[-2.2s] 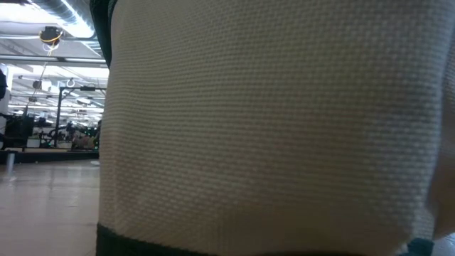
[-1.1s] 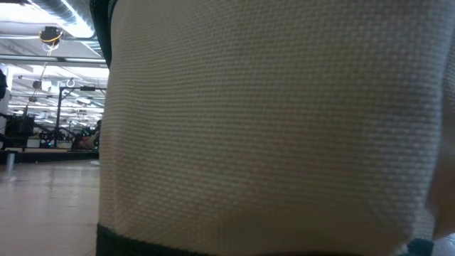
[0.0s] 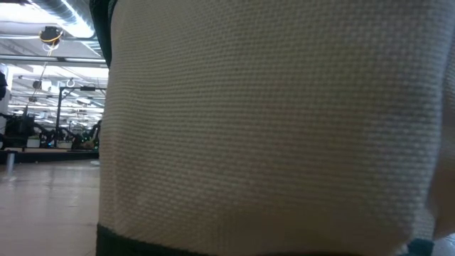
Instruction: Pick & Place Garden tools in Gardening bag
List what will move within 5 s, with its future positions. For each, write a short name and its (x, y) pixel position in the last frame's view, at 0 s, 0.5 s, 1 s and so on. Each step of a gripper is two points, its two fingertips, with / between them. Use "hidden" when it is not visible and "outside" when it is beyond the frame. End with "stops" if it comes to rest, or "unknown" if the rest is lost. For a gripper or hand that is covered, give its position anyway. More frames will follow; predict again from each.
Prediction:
beige and green gardening bag: (284, 107) (284, 107) (284, 107) (284, 107) (278, 109) (250, 105) (198, 97) (185, 109) stops
black robot gripper: outside outside outside outside outside outside (336, 40)/(337, 31) (292, 51)/(293, 46) (306, 37)/(299, 25) outside outside

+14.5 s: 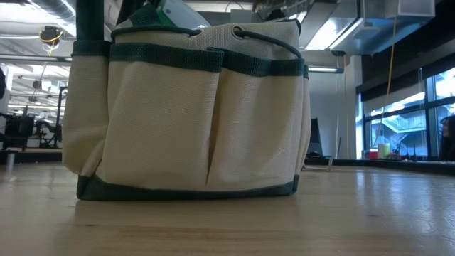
black robot gripper: outside outside outside outside (249, 34)/(279, 40) (244, 57)/(275, 61) (245, 64)/(272, 67) (259, 75)/(276, 78) (274, 90)/(285, 93) (272, 96)/(283, 98) (267, 85)/(279, 88)

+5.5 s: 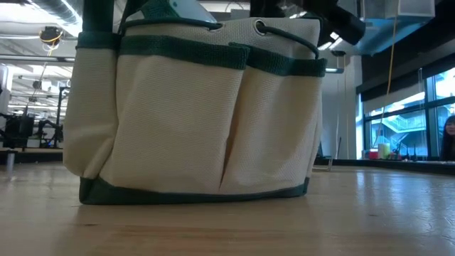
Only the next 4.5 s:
black robot gripper: (262, 75)/(274, 78) (264, 63)/(280, 65) (270, 73)/(283, 75) (263, 46)/(280, 50) outside outside outside outside outside outside

